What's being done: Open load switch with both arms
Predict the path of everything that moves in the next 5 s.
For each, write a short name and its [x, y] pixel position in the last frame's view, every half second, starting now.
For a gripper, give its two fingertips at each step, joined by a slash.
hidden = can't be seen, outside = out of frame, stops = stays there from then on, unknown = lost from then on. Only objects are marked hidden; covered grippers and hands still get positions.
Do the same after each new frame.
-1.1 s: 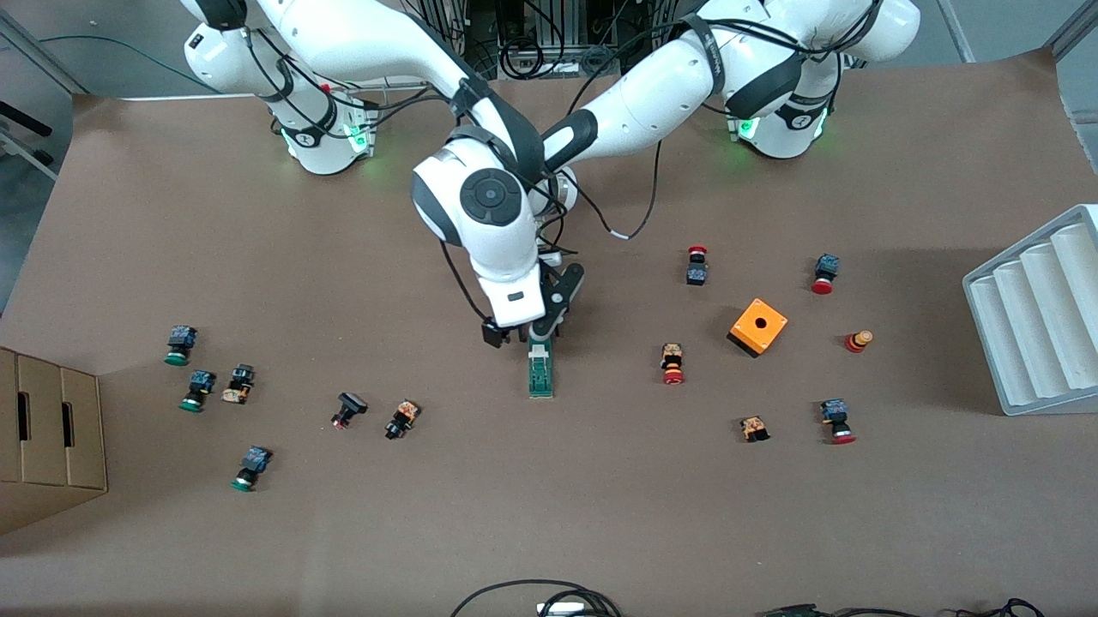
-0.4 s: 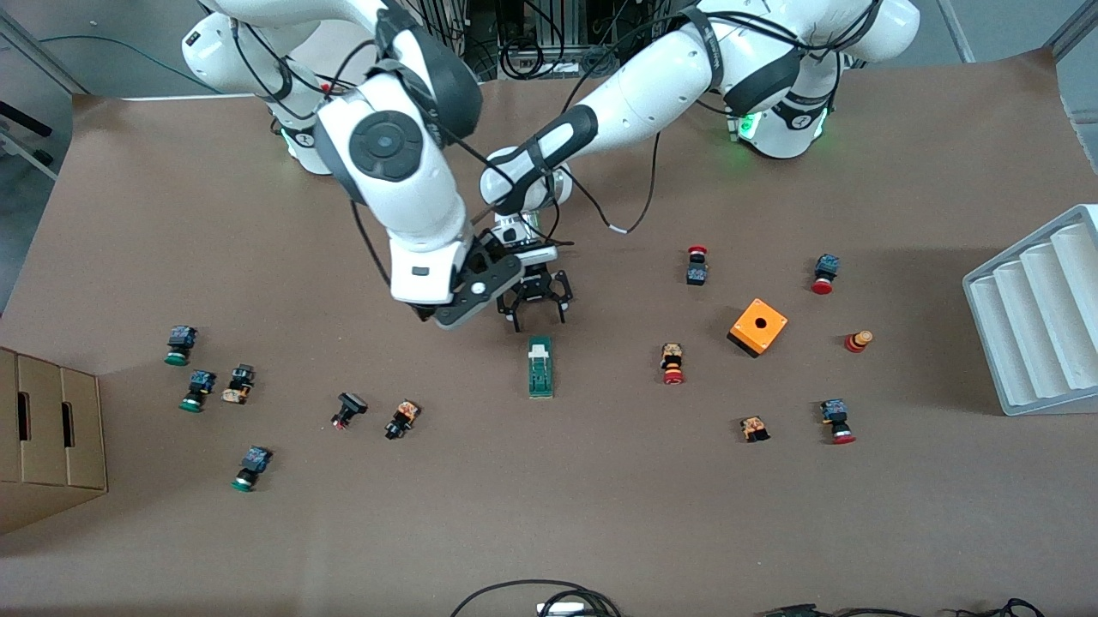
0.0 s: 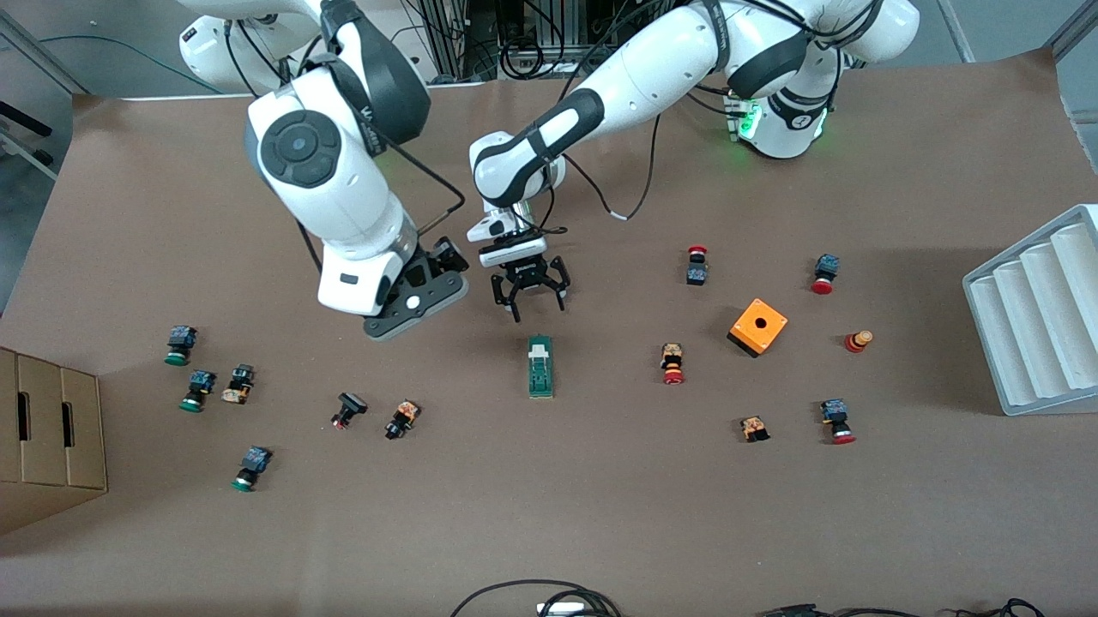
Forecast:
robot's left gripper: [520, 322]/[561, 311] [527, 314]/[567, 303] [532, 302]/[568, 294] [550, 295]/[582, 297] [572, 303]/[610, 316] [609, 312]/[661, 331] [704, 315]/[769, 333] [793, 309]/[863, 323] [897, 289]/[969, 300] [901, 278]/[972, 287] [900, 277]/[971, 287]
robot's right gripper: [402, 318]/[454, 287] [343, 320]/[401, 299] [251, 317]/[313, 306] [200, 320]/[262, 315] [165, 317]/[227, 316] [156, 302]/[220, 300] [157, 294]/[220, 293] [114, 310]/[177, 309] [120, 312]/[182, 310] [135, 316]/[198, 312] [123, 306]/[187, 302]

